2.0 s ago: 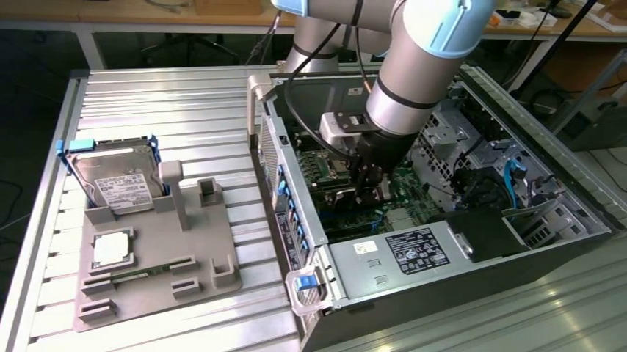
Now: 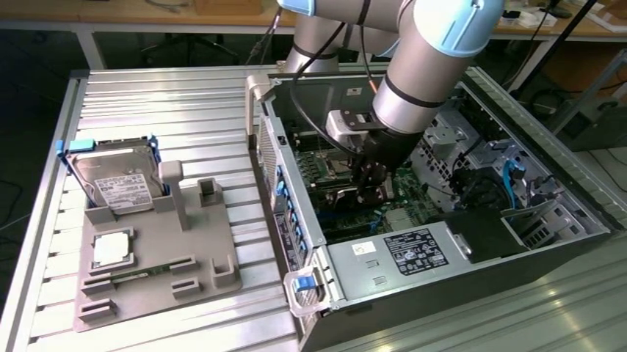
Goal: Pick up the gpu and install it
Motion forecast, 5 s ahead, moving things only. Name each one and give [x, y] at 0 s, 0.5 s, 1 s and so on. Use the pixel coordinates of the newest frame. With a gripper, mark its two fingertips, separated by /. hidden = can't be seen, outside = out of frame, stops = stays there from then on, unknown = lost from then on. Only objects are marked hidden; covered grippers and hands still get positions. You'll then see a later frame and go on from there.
black graphics card: [354, 201] [354, 201] [354, 201] [354, 200] [354, 199] [354, 199] [354, 198] [360, 194] stops

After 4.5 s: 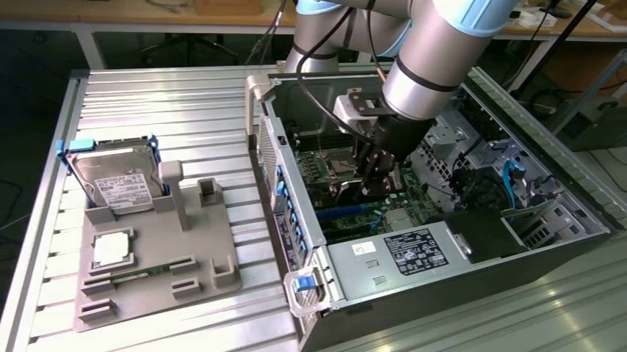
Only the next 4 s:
black graphics card: [361, 192] [359, 193] [358, 194] [356, 196] [354, 198] [353, 199] stops
gripper: [355, 187]/[358, 195] [355, 187]/[358, 196] [353, 190]/[357, 198] [352, 192]/[355, 201] [349, 193]/[352, 201] [346, 194]/[349, 202] stops

